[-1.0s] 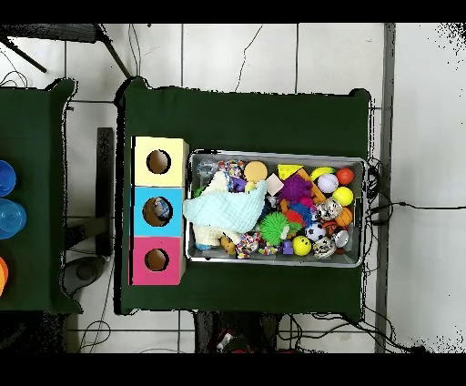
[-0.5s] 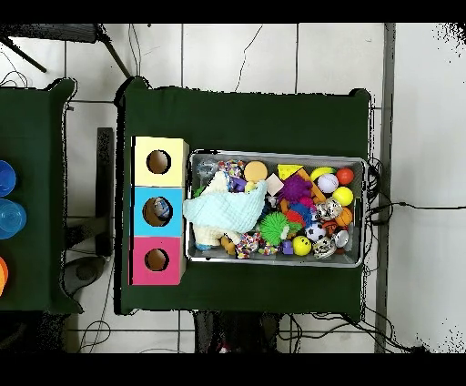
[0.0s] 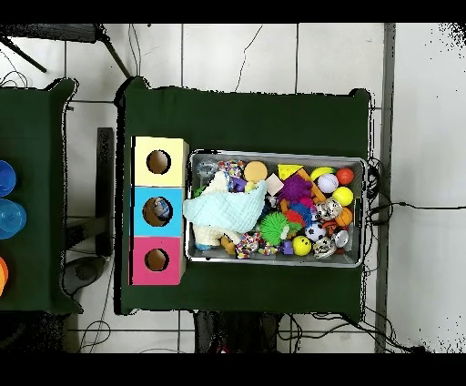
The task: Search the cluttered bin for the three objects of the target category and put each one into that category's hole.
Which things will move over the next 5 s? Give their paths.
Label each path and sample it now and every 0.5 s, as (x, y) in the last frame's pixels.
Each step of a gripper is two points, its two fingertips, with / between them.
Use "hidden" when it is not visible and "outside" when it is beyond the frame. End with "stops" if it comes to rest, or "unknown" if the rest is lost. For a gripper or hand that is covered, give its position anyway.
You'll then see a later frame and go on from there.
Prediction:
gripper: (230, 343)/(243, 350) (230, 342)/(242, 349) (228, 340)/(241, 347) (227, 338)/(239, 345) (225, 330)/(237, 338) (225, 315)/(237, 323) (225, 308)/(236, 316) (225, 303)/(236, 311) (222, 296)/(233, 304) (221, 281)/(232, 290) (220, 274)/(230, 283)

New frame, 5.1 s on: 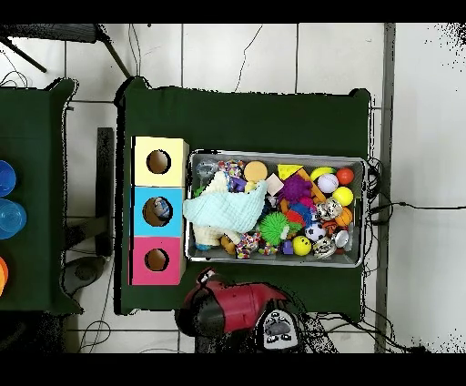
gripper: (220, 272)/(230, 281) (214, 268)/(225, 277) (209, 266)/(219, 275) (206, 266)/(215, 275) (205, 266)/(214, 275) (209, 267)/(219, 277) (215, 268)/(224, 279) (216, 266)/(225, 277) (215, 252)/(224, 262) (215, 233)/(224, 244) (217, 220)/(226, 231)

